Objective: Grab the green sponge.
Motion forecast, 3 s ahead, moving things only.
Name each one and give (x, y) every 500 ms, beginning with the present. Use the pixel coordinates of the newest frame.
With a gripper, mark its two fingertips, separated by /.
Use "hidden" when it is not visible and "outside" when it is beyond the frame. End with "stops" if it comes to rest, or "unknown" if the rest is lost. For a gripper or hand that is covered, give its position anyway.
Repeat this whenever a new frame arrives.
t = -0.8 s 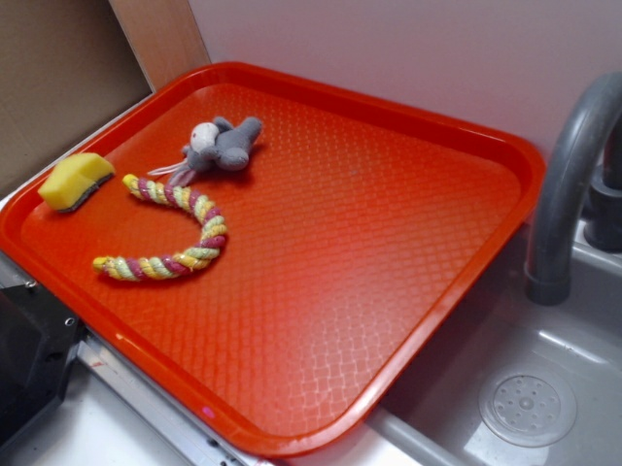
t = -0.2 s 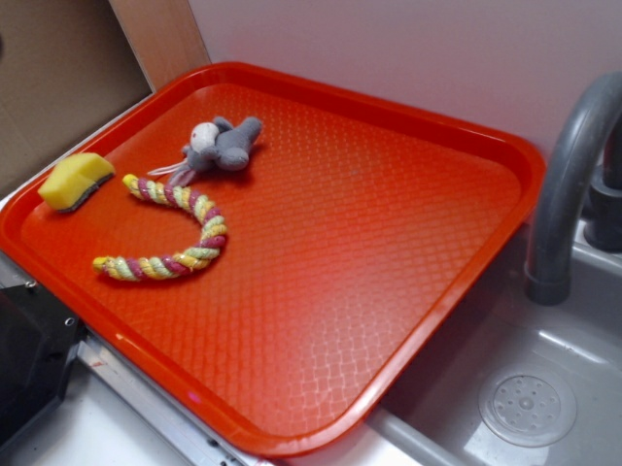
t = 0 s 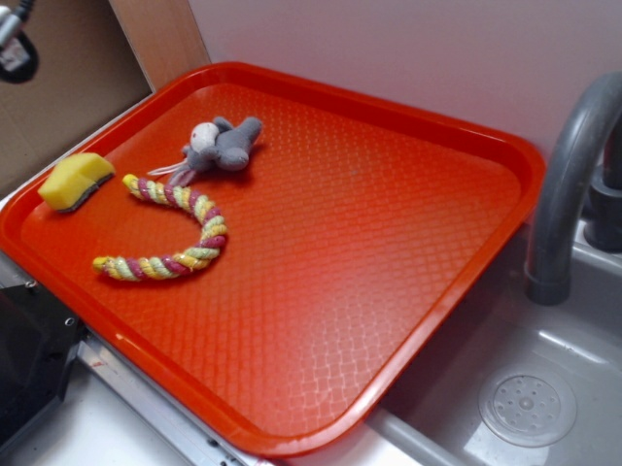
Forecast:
yellow sponge with dark scouring pad: (76, 182) (76, 182) (76, 182) (78, 181) (81, 177) (82, 143) (99, 23)
robot's right gripper: outside/(21, 58) (20, 88)/(76, 93) (23, 143)/(78, 155) (46, 174)/(99, 186) (53, 176)/(96, 186) (49, 157)/(83, 166) (78, 29)/(109, 29)

